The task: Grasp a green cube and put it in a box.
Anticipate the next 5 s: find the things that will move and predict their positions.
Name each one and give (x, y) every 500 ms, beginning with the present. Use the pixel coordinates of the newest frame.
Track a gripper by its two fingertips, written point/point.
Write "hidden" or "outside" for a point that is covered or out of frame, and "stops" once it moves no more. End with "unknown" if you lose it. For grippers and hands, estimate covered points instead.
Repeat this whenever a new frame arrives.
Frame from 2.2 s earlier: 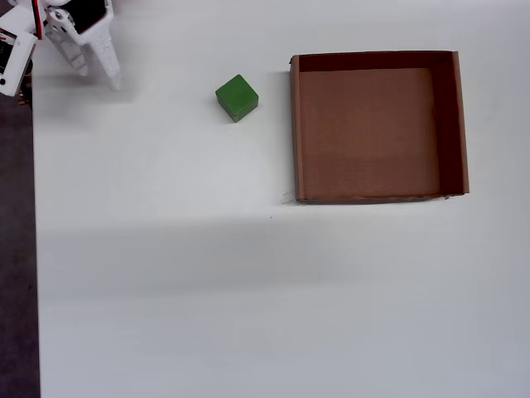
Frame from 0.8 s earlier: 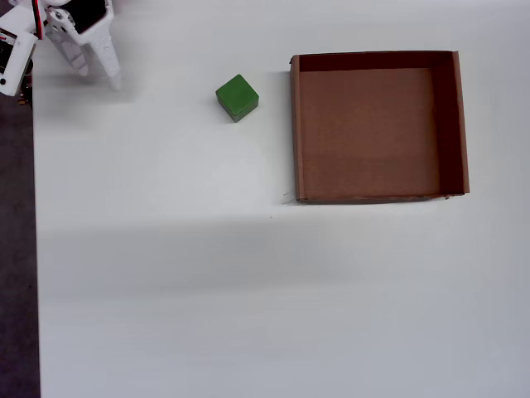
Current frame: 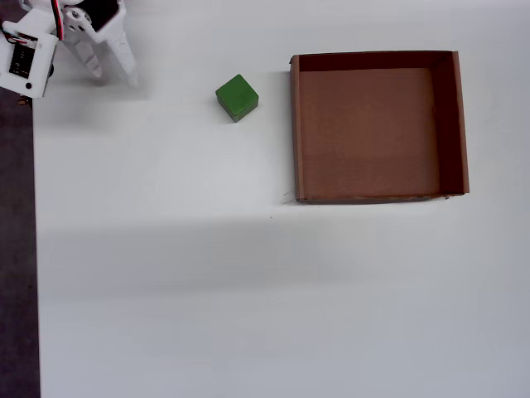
gripper: (95, 67)/(106, 76) (123, 57)/(138, 63) (155, 62)/(172, 63) (178, 56)/(195, 54) (196, 65)/(213, 60) (197, 77)/(224, 71) (204, 102)/(230, 94) (211, 124)/(237, 116) (218, 123)/(244, 115) (228, 123)/(252, 113) (233, 127)/(253, 118)

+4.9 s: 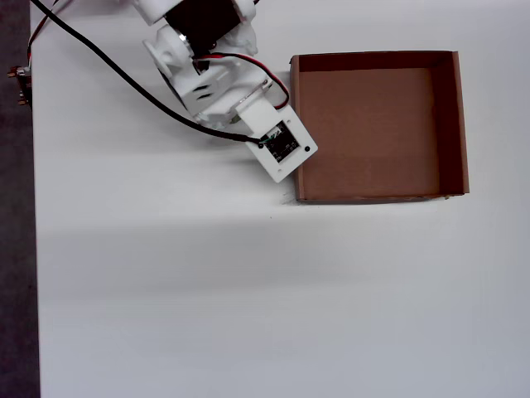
green cube: (238, 98) (238, 100) (239, 99) (243, 88) (263, 69) (311, 80) (335, 90) hidden hidden hidden hidden
gripper: (232, 127)/(253, 118) (230, 121)/(249, 113) (231, 122)/(239, 118) (232, 113)/(240, 109) (244, 89)/(253, 84) (288, 100)/(297, 95) (329, 112)/(338, 106) (341, 110)/(349, 104) (347, 119)/(355, 114) (348, 107)/(356, 101) (348, 108)/(356, 102)

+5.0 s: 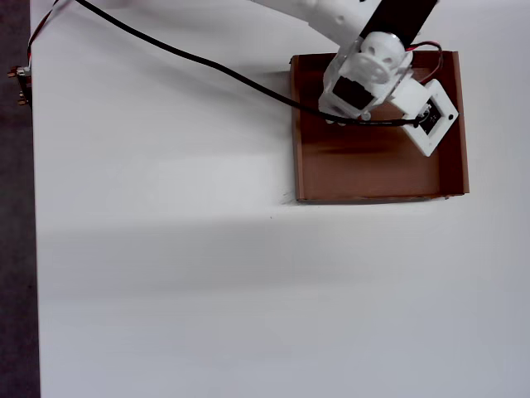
gripper: (348, 108)/(356, 102) (342, 113)/(356, 103) (228, 73)/(249, 69) (148, 39)/(166, 41) (129, 53)/(144, 57) (128, 60)/(142, 65) (90, 63)/(106, 78) (105, 63)/(126, 78) (112, 63)/(134, 76) (114, 62)/(136, 76) (102, 63)/(121, 79)

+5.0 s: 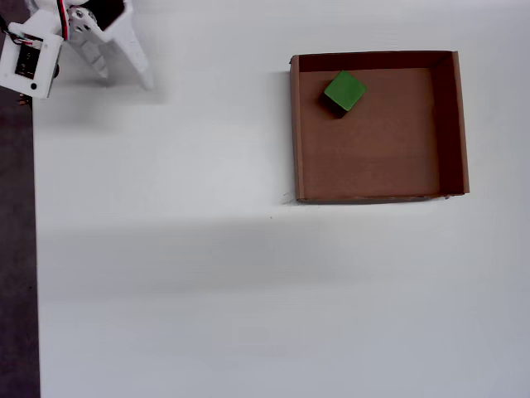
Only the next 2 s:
gripper: (102, 63)/(121, 79) (102, 63)/(121, 80) (102, 63)/(121, 80) (91, 63)/(108, 81) (89, 62)/(106, 81)

